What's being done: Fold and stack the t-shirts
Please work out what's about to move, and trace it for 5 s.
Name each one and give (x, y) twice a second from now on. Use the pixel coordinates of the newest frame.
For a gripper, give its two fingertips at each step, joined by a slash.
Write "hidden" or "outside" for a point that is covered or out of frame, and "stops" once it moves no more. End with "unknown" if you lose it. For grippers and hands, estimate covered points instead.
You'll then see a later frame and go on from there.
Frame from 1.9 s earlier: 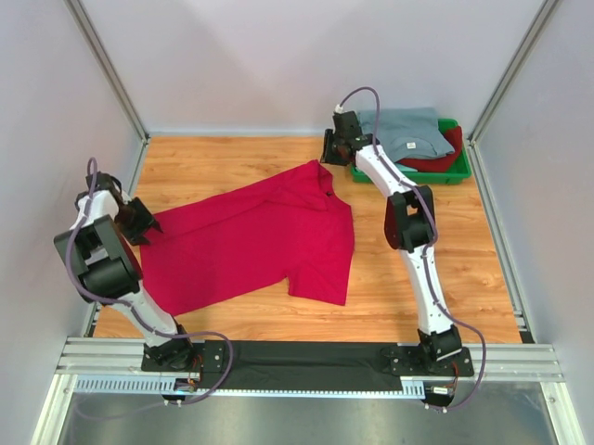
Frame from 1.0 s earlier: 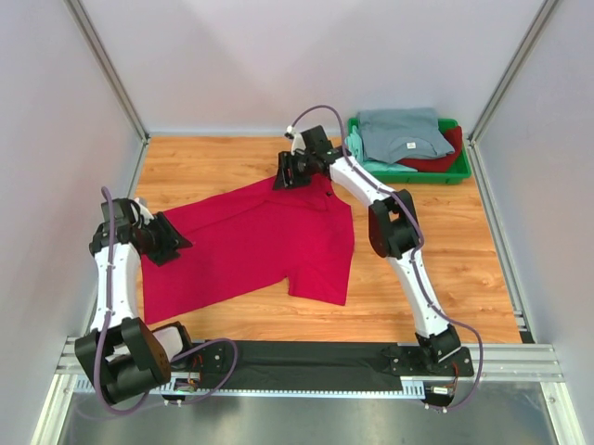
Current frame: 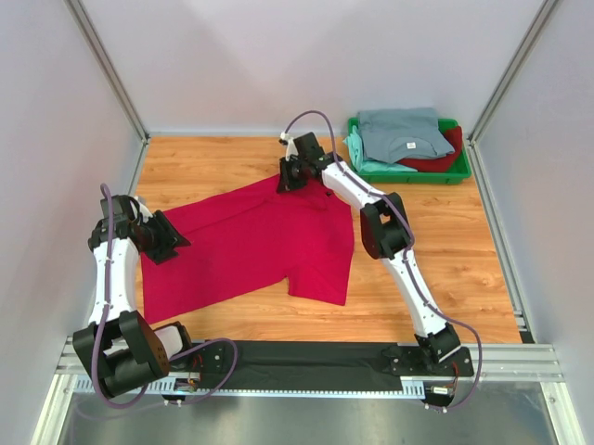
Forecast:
robot's left gripper: (179, 253)/(189, 243) (179, 253)/(189, 243) (173, 247)/(182, 236) (168, 245)/(177, 234) (211, 234)/(220, 225) (261, 220)/(268, 214) (269, 224)/(277, 218) (271, 222)/(277, 217) (273, 220)/(278, 215) stops
robot's right gripper: (280, 192)/(280, 191) (284, 187)/(284, 187) (281, 200)/(281, 200) (279, 208)/(283, 209) (330, 191)/(335, 193) (325, 208)/(328, 209) (323, 211)/(327, 212) (323, 212)/(327, 214) (325, 210)/(329, 212) (326, 211)/(326, 211) (331, 208)/(331, 208)

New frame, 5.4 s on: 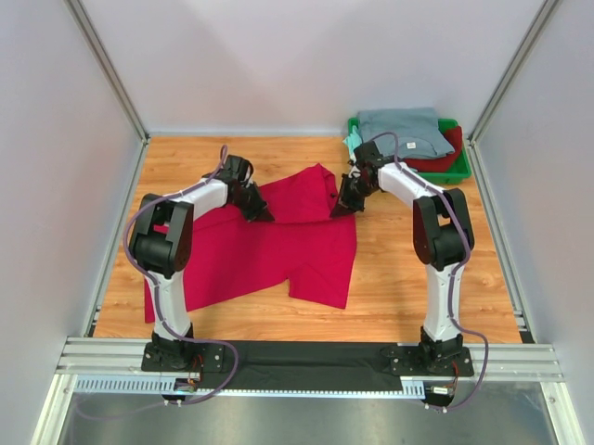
robot's left gripper: (274, 220)/(274, 220) (271, 224)/(271, 224) (226, 206)/(238, 197) (178, 216)/(185, 209) (164, 230)/(170, 223) (160, 233)/(166, 225) (157, 232)/(164, 222) (161, 221)/(173, 209) (185, 277)/(197, 262) (176, 305)/(180, 291) (172, 247)/(184, 232)
robot's right gripper: (331, 217)/(331, 217) (330, 226)/(330, 226) (317, 154)/(330, 158) (322, 163)/(327, 164) (324, 165)/(329, 166) (329, 163)/(329, 163) (332, 155)/(332, 155) (329, 142)/(344, 146) (329, 237)/(346, 239) (342, 274)/(359, 279) (323, 211)/(340, 213)

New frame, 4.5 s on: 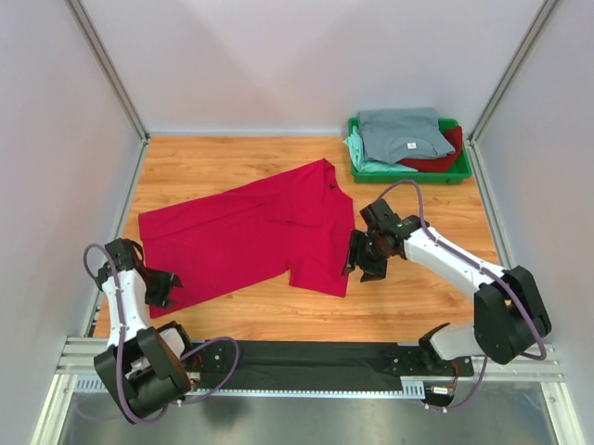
crimson t-shirt: (254, 237) (254, 237) (254, 237) (258, 229) (261, 223) (261, 223) (261, 223) (259, 224) (259, 224) (262, 227) (265, 230)
robot's left gripper: (177, 301)/(181, 288) (171, 239)/(183, 225) (171, 224)/(184, 213) (177, 197)/(191, 188) (179, 274)/(192, 259) (150, 291)/(159, 275) (148, 291)/(155, 277) (150, 283)/(150, 283) (151, 278)/(151, 278) stops
robot's right gripper: (343, 274)/(359, 279) (316, 200)/(334, 201) (295, 182)/(303, 183) (312, 166)/(324, 170) (299, 195)/(320, 195) (319, 257)/(339, 256) (323, 257)/(342, 257) (341, 276)/(357, 282) (336, 262)/(346, 267) (346, 266)/(346, 266) (359, 271)/(359, 271)

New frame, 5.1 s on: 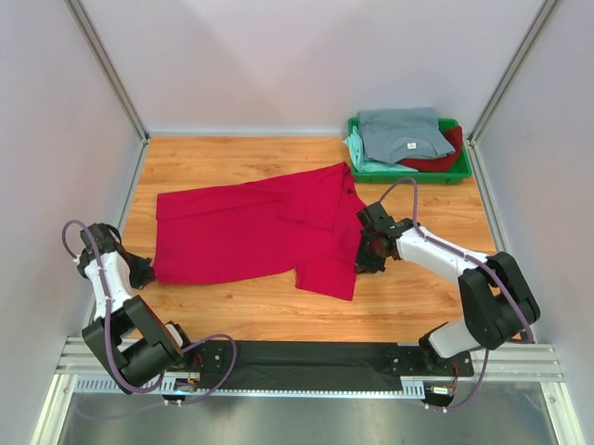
crimson t-shirt: (266, 231) (266, 231) (264, 223) (263, 217) (264, 212) (264, 207) stops
robot's left gripper: (153, 278)/(153, 278) (155, 279)/(155, 279) (153, 281)/(153, 281) (154, 255)/(154, 255) (153, 228)/(153, 228) (157, 219)/(157, 219) (156, 223)/(156, 223) (151, 226)/(156, 217) (178, 234)/(182, 229) (178, 232)/(180, 228) (177, 239)/(179, 236)
robot's right gripper: (355, 271)/(357, 272) (344, 273)/(355, 277) (356, 254)/(356, 254) (349, 205)/(349, 205) (343, 186)/(343, 186) (344, 186)/(344, 186) (343, 187)/(343, 187) (340, 177)/(347, 180) (286, 207)/(295, 207) (284, 213)/(291, 213) (282, 206)/(288, 206)

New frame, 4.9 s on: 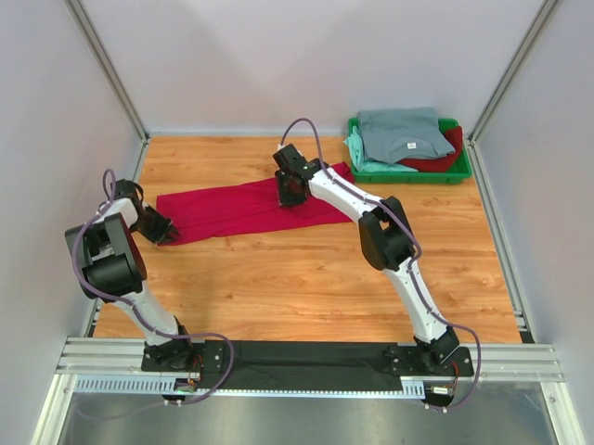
robot's left gripper: (177, 238)/(179, 235) (176, 243)/(178, 240) (171, 239)/(173, 236) (180, 237)/(182, 235) (181, 241)/(183, 239) (181, 246)/(182, 244) (181, 240)/(183, 237) (182, 226)/(182, 225) (185, 233)/(186, 233) (181, 220)/(181, 219) (173, 204)/(175, 203)
robot's right gripper: (283, 206)/(288, 206) (282, 199)/(288, 198) (281, 194)/(289, 194) (256, 210)/(263, 209) (253, 216)/(260, 215) (250, 205)/(258, 203) (256, 190)/(265, 189) (249, 215)/(249, 215) (252, 232)/(252, 232) stops

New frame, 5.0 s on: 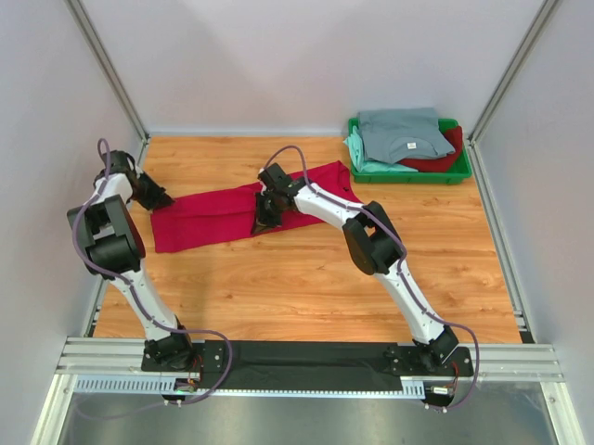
crimson t-shirt: (260, 208) (261, 208) (261, 208) (260, 207) (260, 208) (261, 209) (262, 216) (265, 223) stops
robot's left gripper: (173, 202)/(174, 201) (180, 232)/(182, 230) (183, 246)/(184, 244) (182, 248)/(184, 247) (181, 251)/(182, 250) (180, 234)/(183, 231) (183, 254)/(185, 252) (180, 259)/(183, 256) (184, 256)/(187, 253) (185, 256)/(188, 253) (194, 253)/(199, 250)
robot's right gripper: (254, 234)/(254, 234) (253, 216)/(257, 217) (254, 216)/(259, 216) (254, 204)/(258, 205) (264, 178)/(268, 180) (267, 194)/(273, 194) (282, 217)/(288, 217) (291, 225)/(299, 223) (273, 228)/(282, 226) (269, 217)/(279, 215) (274, 197)/(291, 195)

